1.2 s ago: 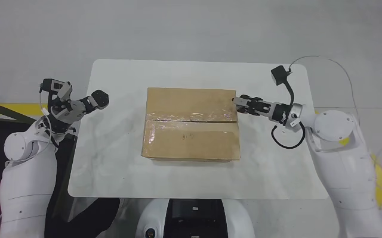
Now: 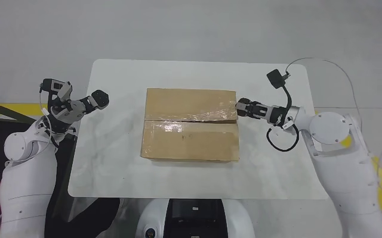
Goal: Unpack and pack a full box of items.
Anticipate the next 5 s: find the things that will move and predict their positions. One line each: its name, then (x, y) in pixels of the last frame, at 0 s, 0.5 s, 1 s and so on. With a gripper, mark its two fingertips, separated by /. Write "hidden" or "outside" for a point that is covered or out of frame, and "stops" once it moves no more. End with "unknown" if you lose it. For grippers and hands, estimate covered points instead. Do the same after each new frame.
brown cardboard box: (190, 125) (191, 125) (192, 125) (192, 125) (192, 125) (192, 125) (192, 125) (195, 126) stops
clear packing tape strip: (191, 116) (192, 117) (192, 117) (188, 117) (185, 118) (185, 118) (190, 117) (196, 119) stops
robot's right gripper: (234, 104)/(235, 105) (235, 105)/(235, 105) (232, 106)/(232, 106) (222, 110)/(222, 110) (211, 107)/(211, 107) (212, 103)/(212, 103) (232, 108)/(232, 108) (247, 116)/(247, 116) (247, 122)/(247, 122) (246, 119)/(249, 123) (260, 106)/(270, 123)

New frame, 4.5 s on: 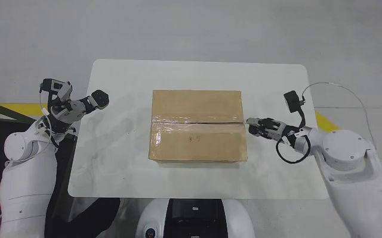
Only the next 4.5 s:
robot's right gripper: (246, 119)/(249, 123) (260, 106)/(270, 123) (232, 109)/(236, 112) (202, 114)/(202, 115) (180, 121)/(180, 122) (188, 121)/(188, 121) (216, 119)/(216, 119) (238, 116)/(238, 116) (249, 115)/(249, 115) (243, 117)/(243, 118)

